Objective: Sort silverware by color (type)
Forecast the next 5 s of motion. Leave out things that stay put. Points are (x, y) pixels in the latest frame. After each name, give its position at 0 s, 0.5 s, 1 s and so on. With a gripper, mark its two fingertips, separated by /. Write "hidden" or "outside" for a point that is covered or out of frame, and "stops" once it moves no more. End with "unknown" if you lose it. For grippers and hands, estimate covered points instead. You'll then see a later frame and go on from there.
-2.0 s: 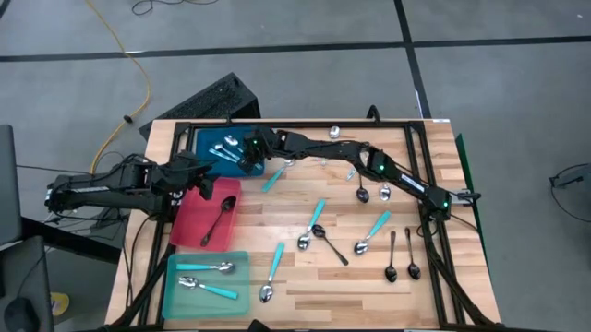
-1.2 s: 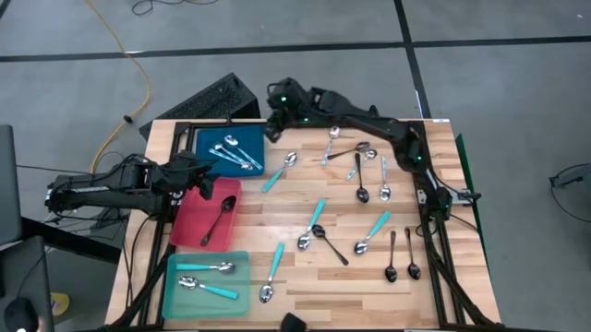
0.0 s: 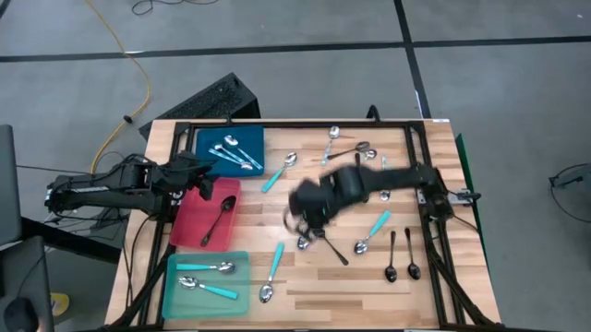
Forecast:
black spoon: (392, 258) (392, 258) (392, 258) hidden hidden hidden hidden hidden hidden hidden (354, 243)
robot's right gripper: (314, 219)/(320, 211) (347, 254)/(354, 247) (386, 251)/(395, 248) (387, 261)/(403, 259) (382, 262)/(397, 261) (383, 261)/(391, 261) (385, 261)/(387, 261) (385, 261)/(386, 261) (387, 262)/(387, 262) (375, 260)/(376, 260) (355, 247)/(356, 247)

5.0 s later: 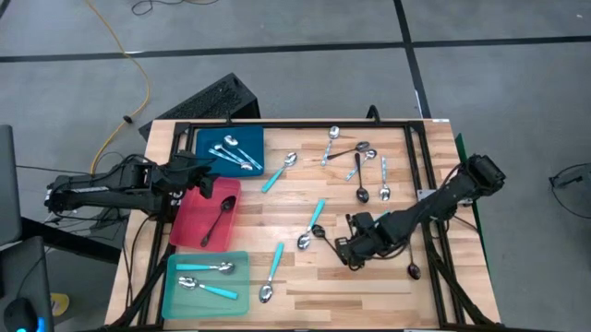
black spoon: (354, 243) (326, 230) (297, 222) (264, 217) (245, 213) (230, 209) (218, 206) (220, 205) stops
robot's right gripper: (355, 247)/(356, 247) (328, 235)/(328, 234) (298, 226)/(298, 226) (263, 222)/(264, 222) (236, 218)/(237, 218) (224, 221)/(224, 221) (214, 208)/(214, 208) (216, 204)/(217, 204) (220, 201)/(220, 201) (222, 203)/(222, 203) (222, 207)/(223, 207)

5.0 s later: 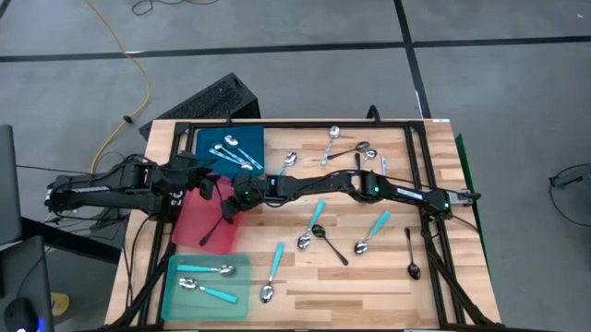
black spoon: (223, 204) (223, 204) (226, 211) (222, 215) stops
robot's right gripper: (222, 207)/(223, 207) (223, 209)/(224, 208) (221, 209)/(225, 207) (219, 209)/(224, 206) (222, 206)/(227, 202) (286, 190)/(293, 184) (322, 220)/(329, 215) (333, 257)/(338, 250) (320, 240)/(324, 232) (319, 227)/(316, 219) (312, 220)/(308, 213)

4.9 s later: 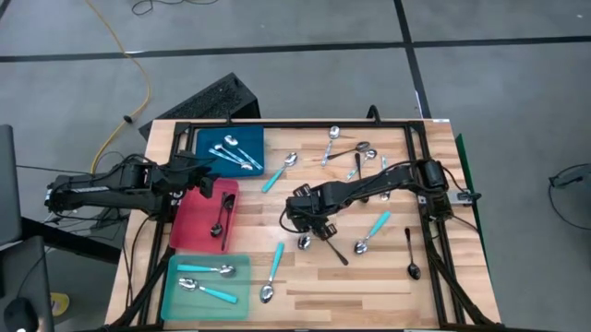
teal-handled spoon: (311, 225) (311, 225) (311, 225) (312, 221) (304, 220) (289, 222) (271, 222) (249, 223) (233, 230) (219, 250) (213, 275)
robot's right gripper: (311, 219)/(307, 212) (316, 225)/(309, 216) (319, 225)/(313, 216) (318, 223)/(316, 220) (314, 223)/(314, 220) (292, 224)/(291, 221) (276, 229)/(276, 225) (249, 224)/(250, 220) (231, 226)/(231, 222) (215, 253)/(215, 249) (206, 281)/(206, 277)

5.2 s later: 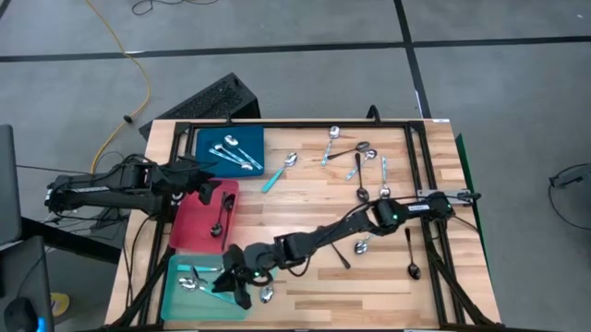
teal-handled spoon: (212, 285) (215, 280) (217, 274) (218, 271) (221, 269) (222, 270) (223, 270) (225, 269) (226, 269) (215, 271) (214, 271)
robot's right gripper: (211, 291)/(211, 287) (216, 283)/(216, 278) (217, 279)/(217, 274) (215, 276)/(215, 271) (221, 275)/(222, 270) (222, 275)/(222, 270) (223, 274)/(223, 269) (225, 272)/(225, 267) (227, 272)/(227, 267) (227, 274)/(227, 264) (220, 261)/(220, 250)

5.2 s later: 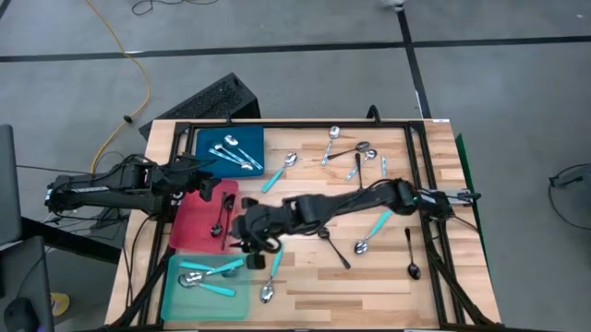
silver spoon with patterned handle: (330, 145) (330, 145) (330, 145) (330, 145) (330, 145) (330, 145) (329, 145) (327, 148) (323, 151) (309, 157) (288, 160)
robot's right gripper: (230, 248)/(229, 237) (297, 174)/(303, 167) (320, 148)/(329, 144) (325, 151)/(337, 147) (323, 151)/(334, 148) (321, 154)/(333, 153) (324, 155)/(331, 155) (326, 155)/(328, 155) (324, 160)/(326, 160) (308, 163)/(310, 162) (284, 166)/(286, 165)

